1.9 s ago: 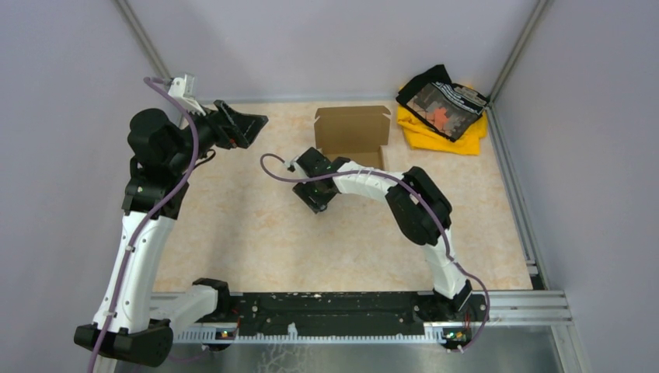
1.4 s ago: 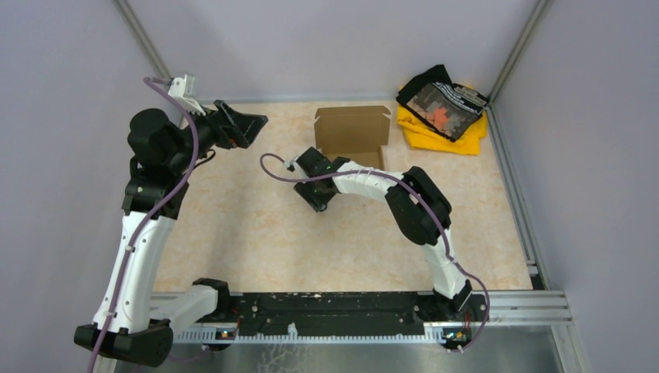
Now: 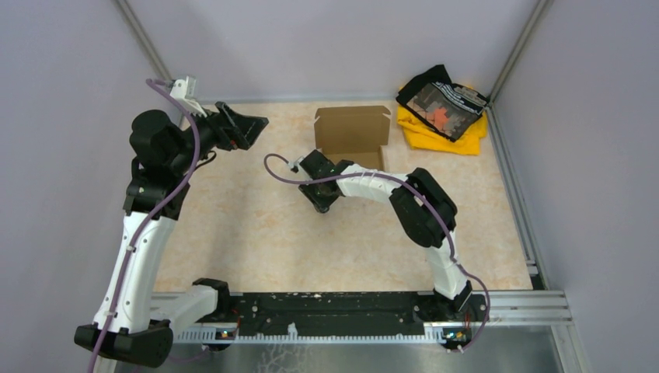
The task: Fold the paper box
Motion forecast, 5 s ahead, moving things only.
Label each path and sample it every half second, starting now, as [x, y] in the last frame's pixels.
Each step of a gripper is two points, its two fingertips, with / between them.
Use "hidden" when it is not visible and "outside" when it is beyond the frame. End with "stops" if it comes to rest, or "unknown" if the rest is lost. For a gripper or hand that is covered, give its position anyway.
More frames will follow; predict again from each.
robot's left gripper: [243, 116]/[266, 119] [242, 116]/[266, 119] [243, 116]/[266, 119] [243, 116]/[266, 119] [243, 118]/[267, 120] [229, 143]/[250, 133] [248, 158]/[267, 148] [285, 180]/[308, 179] [305, 208]/[329, 214] [313, 205]/[336, 213] [315, 206]/[336, 213]
robot's right gripper: [318, 209]/[325, 203] [320, 210]/[327, 203] [322, 210]/[329, 204] [324, 208]/[329, 202] [321, 212]/[334, 199] [319, 216]/[340, 196] [327, 226]/[349, 204] [351, 197]/[378, 189] [359, 193]/[387, 189] [368, 189]/[394, 187] [368, 191]/[392, 189]

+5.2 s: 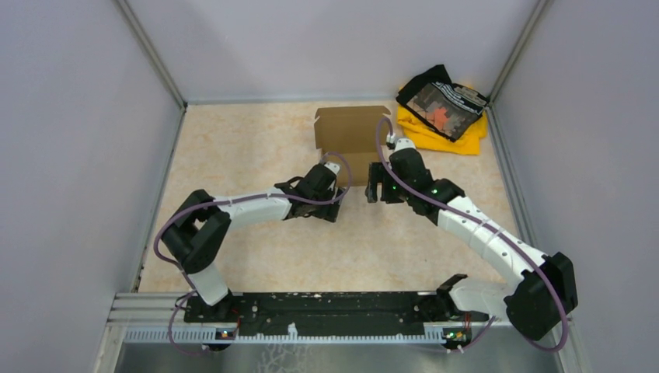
robot's left gripper: [316, 207]/[336, 214] [315, 209]/[334, 216] [315, 209]/[334, 217] [316, 209]/[333, 216] [317, 209]/[332, 215] [319, 210]/[331, 215] [320, 210]/[330, 214] [321, 207]/[332, 211] [326, 198]/[337, 202] stops

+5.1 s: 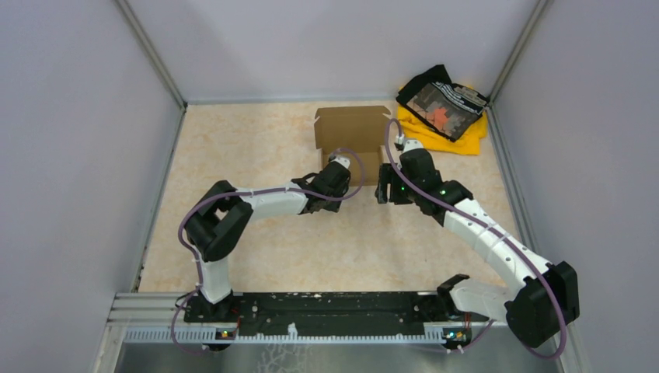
robot's left gripper: [324, 198]/[335, 202] [322, 199]/[333, 203] [321, 199]/[332, 203] [322, 198]/[333, 202] [326, 190]/[337, 194] [333, 176]/[344, 180] [334, 166]/[345, 170] [335, 156]/[356, 162] [318, 137]/[334, 141] [294, 162]/[304, 161] [296, 158]/[304, 157]
robot's right gripper: [377, 192]/[398, 191] [377, 192]/[398, 191] [377, 192]/[398, 191] [378, 192]/[398, 191] [378, 192]/[399, 191] [383, 189]/[403, 189] [386, 186]/[407, 187] [387, 186]/[407, 186] [394, 167]/[407, 170] [395, 153]/[403, 154] [390, 154]/[397, 156]

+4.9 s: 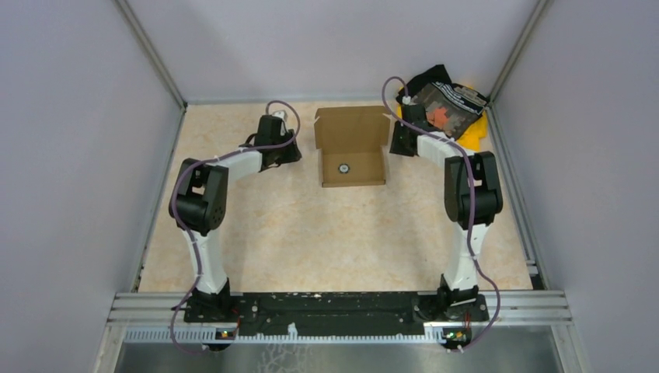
brown cardboard box: [352, 146] [351, 146] [343, 155] [341, 178] [342, 190] stops
small round black-and-white chip: [344, 168] [343, 168] [335, 177] [332, 199] [334, 212] stops
robot's left gripper: [292, 157]/[301, 155] [301, 163]/[309, 162] [303, 176]/[310, 175] [299, 198]/[307, 198] [287, 212]/[307, 211] [278, 174]/[305, 175] [281, 152]/[306, 160] [284, 160]/[306, 169] [287, 162]/[305, 170] [291, 165]/[305, 172] [295, 163]/[306, 168]
robot's right gripper: [392, 151]/[399, 152] [382, 159]/[389, 160] [374, 169]/[381, 170] [373, 192]/[380, 193] [377, 203]/[391, 204] [374, 169]/[395, 166] [382, 169]/[398, 161] [379, 163]/[391, 155] [378, 165]/[385, 160] stops

